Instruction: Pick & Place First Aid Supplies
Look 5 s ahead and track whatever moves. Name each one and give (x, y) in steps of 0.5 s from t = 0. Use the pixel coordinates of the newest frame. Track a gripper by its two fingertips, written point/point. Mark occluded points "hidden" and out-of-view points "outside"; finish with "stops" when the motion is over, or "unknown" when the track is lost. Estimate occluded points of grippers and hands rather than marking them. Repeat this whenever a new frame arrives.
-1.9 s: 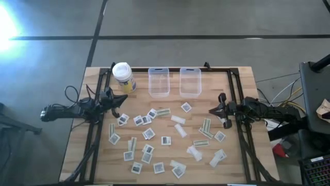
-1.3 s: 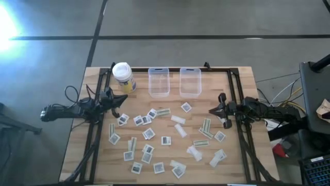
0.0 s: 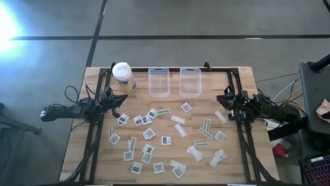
robot's right gripper: (216, 98)/(216, 96) (217, 96)/(217, 93) (212, 109)/(214, 107) (209, 118)/(212, 117) (209, 120)/(212, 118) (208, 121)/(211, 119) (207, 122)/(211, 120) (209, 121)/(210, 120) (210, 120)/(210, 120) (209, 119)/(209, 119) (205, 115)/(205, 115)

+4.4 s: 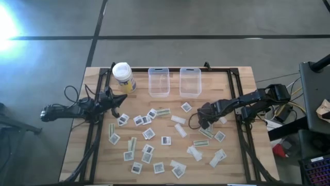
green-printed bandage strip: (209, 125) (207, 123) hidden hidden (190, 71) (189, 80) (189, 86) (190, 89) stops
robot's right gripper: (210, 119)/(210, 119) (206, 117)/(206, 117) (202, 96)/(202, 96) (199, 64)/(199, 64) (192, 69)/(192, 69) (190, 78)/(190, 78) (190, 82)/(190, 82) (192, 84)/(193, 83) (191, 81)/(193, 79) (193, 84)/(195, 82) (192, 98)/(193, 96)

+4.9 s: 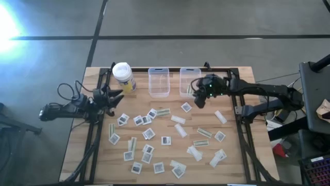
robot's left gripper: (126, 92)/(127, 97) (130, 100)/(131, 104) (130, 110)/(131, 114) (124, 116)/(126, 120) (134, 114)/(136, 118) (140, 122)/(141, 127) (141, 122)/(142, 126) (140, 120)/(141, 125) (138, 119)/(139, 122) (136, 120)/(136, 120) (138, 119)/(138, 119)

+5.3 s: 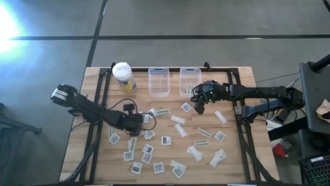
robot's left gripper: (139, 118)/(139, 118) (140, 117)/(140, 117) (139, 118)/(140, 122) (139, 118)/(139, 122) (137, 116)/(137, 119) (137, 116)/(137, 116) (140, 117)/(140, 117) (138, 112)/(138, 112) (135, 108)/(138, 113) stops

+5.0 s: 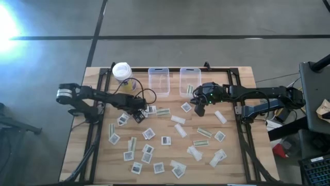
square wipe packet: (144, 114) (144, 114) (143, 111) (150, 93) (156, 81) (158, 87) stops
robot's left gripper: (135, 111)/(138, 115) (136, 113)/(137, 114) (138, 110)/(139, 111) (153, 89)/(153, 89) (155, 79)/(155, 79) (156, 78)/(157, 80) (150, 77)/(152, 80) (152, 92)/(153, 95) (148, 107)/(149, 110) (148, 113)/(149, 116) (148, 113)/(149, 116)
robot's right gripper: (190, 103)/(191, 101) (190, 103)/(191, 101) (190, 103)/(191, 101) (190, 103)/(191, 101) (190, 103)/(191, 102) (193, 106)/(193, 105) (194, 115)/(194, 113) (202, 128)/(202, 126) (209, 130)/(210, 129) (212, 130)/(213, 128) (206, 133)/(209, 131)

